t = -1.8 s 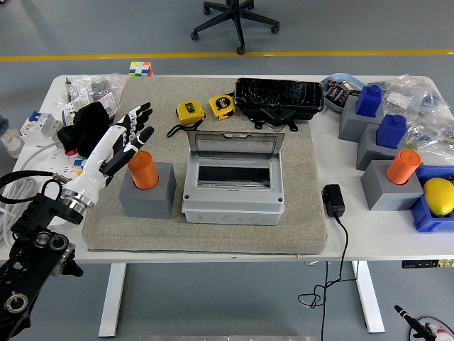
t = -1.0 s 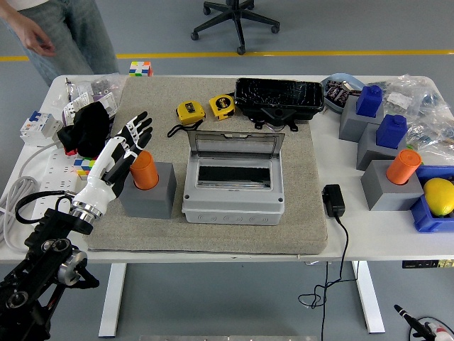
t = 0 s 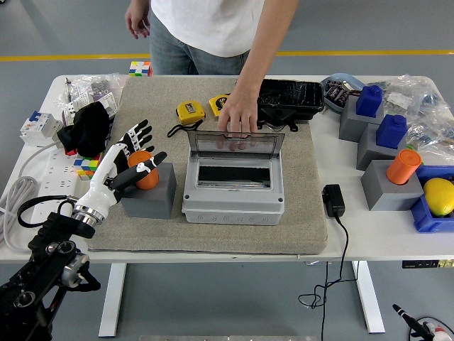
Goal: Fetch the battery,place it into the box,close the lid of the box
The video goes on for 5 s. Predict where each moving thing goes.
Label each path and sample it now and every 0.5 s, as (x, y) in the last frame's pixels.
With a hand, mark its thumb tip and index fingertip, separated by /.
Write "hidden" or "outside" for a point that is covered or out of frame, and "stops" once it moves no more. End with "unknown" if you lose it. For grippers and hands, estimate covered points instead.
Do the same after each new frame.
left robot hand: (165, 154)/(147, 121) (168, 155)/(148, 122) (172, 158)/(162, 135) (174, 158)/(165, 139) (175, 158)/(167, 143) (178, 162)/(167, 151) (179, 170)/(166, 151) (176, 172)/(161, 155) (175, 169)/(157, 157) (171, 159)/(154, 155) (169, 154)/(152, 154)
human hand on the left: (148, 27)/(144, 36) (178, 27)/(177, 33) (175, 34)/(173, 40) (171, 35)/(170, 41) stops

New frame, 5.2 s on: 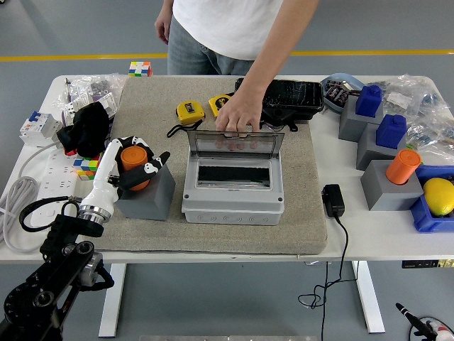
orange cylindrical battery: (135, 168) (135, 168) (134, 165) (139, 161) (145, 157) (176, 175) (205, 190) (228, 195) (240, 186) (247, 174) (249, 170)
left robot hand: (169, 154)/(152, 154) (171, 158)/(153, 155) (170, 155)/(151, 151) (175, 153)/(157, 148) (185, 164)/(168, 146) (209, 189)/(202, 160) (236, 207)/(234, 176) (256, 213)/(258, 183) (266, 205)/(270, 175) (271, 193)/(276, 161) (274, 189)/(277, 159)
right robot hand: (397, 304)/(414, 334) (397, 306)/(414, 335) (397, 305)/(414, 334) (397, 304)/(414, 333) (399, 303)/(417, 332) (400, 303)/(419, 331) (401, 302)/(419, 330) stops

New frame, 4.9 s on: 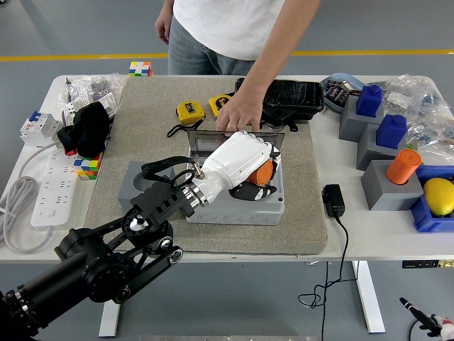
orange cylindrical battery: (250, 170) (245, 170) (246, 167) (245, 168) (243, 169) (241, 168) (240, 166) (239, 166) (238, 168) (238, 170) (239, 174)
left robot hand: (275, 189)/(279, 158) (271, 190)/(271, 159) (272, 185)/(272, 156) (271, 187)/(271, 158) (276, 190)/(270, 159) (279, 189)/(268, 157) (279, 187)/(266, 156) (279, 188)/(266, 156) (279, 191)/(265, 157) (277, 193)/(264, 159) (276, 193)/(271, 152)

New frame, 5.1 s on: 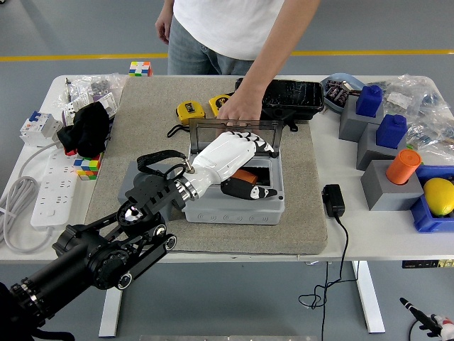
tinted transparent box lid: (236, 138) (236, 137) (236, 138) (236, 139) (236, 139) (236, 139) (236, 139) (236, 141) (235, 148) (235, 158) (234, 171)
left robot hand: (276, 193)/(272, 151) (284, 188)/(282, 144) (301, 192)/(296, 148) (284, 146)/(275, 109) (262, 131)/(250, 90) (253, 135)/(237, 93) (250, 141)/(236, 109) (247, 152)/(232, 120) (243, 174)/(231, 137) (238, 202)/(231, 162) (229, 229)/(226, 190)
human hand on the left: (169, 37)/(167, 43) (169, 37)/(167, 43) (169, 37)/(167, 43) (169, 37)/(167, 43) (169, 37)/(167, 43) (169, 37)/(167, 43) (169, 37)/(167, 43) (169, 37)/(167, 43) (166, 35)/(164, 42) (157, 31)/(157, 39) (131, 14)/(128, 21)
human hand on the right: (221, 131)/(219, 146) (221, 131)/(219, 146) (221, 131)/(219, 146) (221, 131)/(219, 146) (221, 131)/(219, 146) (221, 131)/(219, 146) (221, 131)/(219, 146) (221, 131)/(219, 146) (220, 131)/(219, 146) (219, 130)/(219, 146) (212, 122)/(220, 132)

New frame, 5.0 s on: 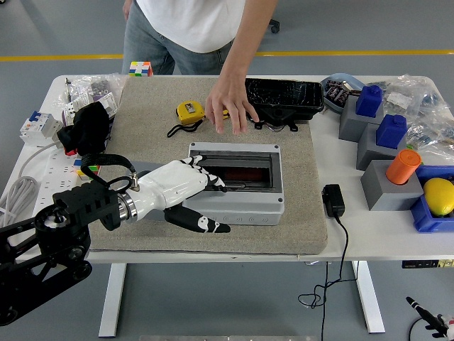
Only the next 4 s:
left robot hand: (229, 229)/(226, 190) (231, 191)/(224, 153) (202, 140)/(204, 113) (126, 79)/(149, 66) (54, 54)/(92, 42) (9, 71)/(49, 44) (54, 73)/(81, 74) (59, 70)/(86, 72) (45, 63)/(66, 64)
right robot hand: (408, 298)/(426, 327) (405, 300)/(423, 329) (403, 302)/(421, 331) (400, 301)/(418, 331) stops

